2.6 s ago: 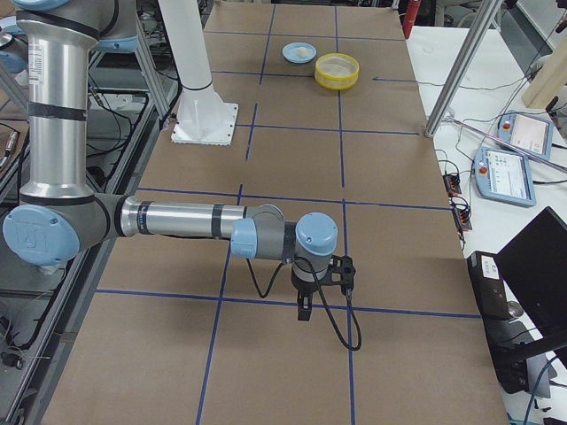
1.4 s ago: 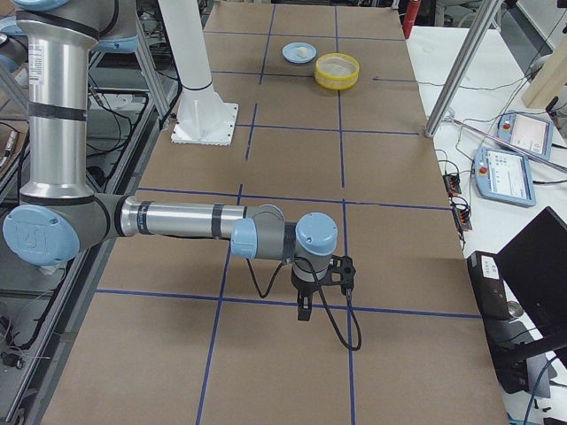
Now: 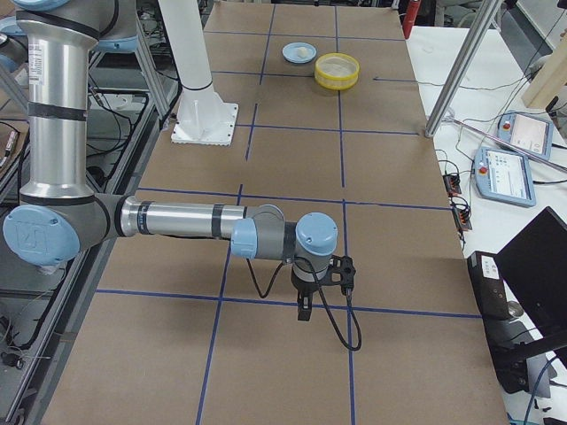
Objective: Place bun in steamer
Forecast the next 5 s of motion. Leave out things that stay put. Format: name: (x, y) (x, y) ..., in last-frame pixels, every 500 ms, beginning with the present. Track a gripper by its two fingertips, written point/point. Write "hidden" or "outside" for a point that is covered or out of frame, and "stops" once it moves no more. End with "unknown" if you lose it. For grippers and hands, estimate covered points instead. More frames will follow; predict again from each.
robot's left gripper: (321, 2)/(316, 10) (317, 11)/(313, 18) (310, 25)/(307, 33) (305, 41)/(303, 49) (302, 46)/(300, 54) (300, 48)/(298, 57) (300, 51)/(298, 59) (302, 52)/(299, 60) (301, 52)/(299, 60) (300, 53)/(298, 60) (300, 56)/(299, 58)

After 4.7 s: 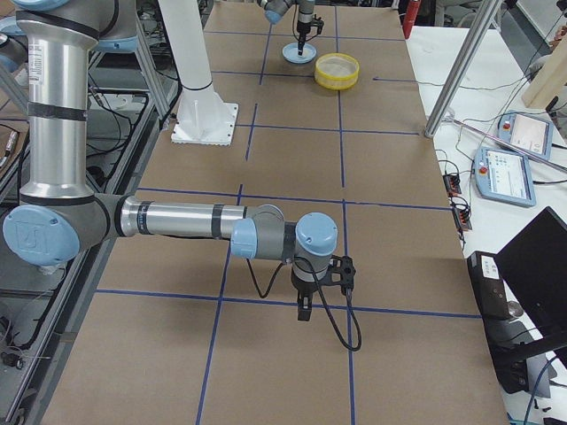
white bun: (302, 51) (301, 48) (308, 34) (324, 24) (338, 35) (337, 59) (337, 64) stops
robot's left gripper: (300, 56)/(299, 59) (299, 55)/(299, 57) (303, 38)/(303, 39) (321, 25)/(321, 26) (335, 42)/(335, 43) (333, 63)/(332, 64) (333, 68)/(333, 70) (334, 68)/(333, 72) (337, 60)/(334, 70) (348, 27)/(344, 36) outside/(337, 4)

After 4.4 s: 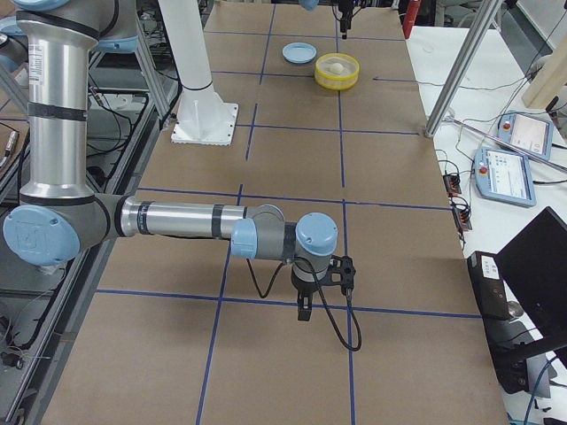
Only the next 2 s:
robot's left gripper: (347, 34)/(343, 43) outside/(340, 7) outside/(318, 3) outside/(311, 6) outside/(311, 5)

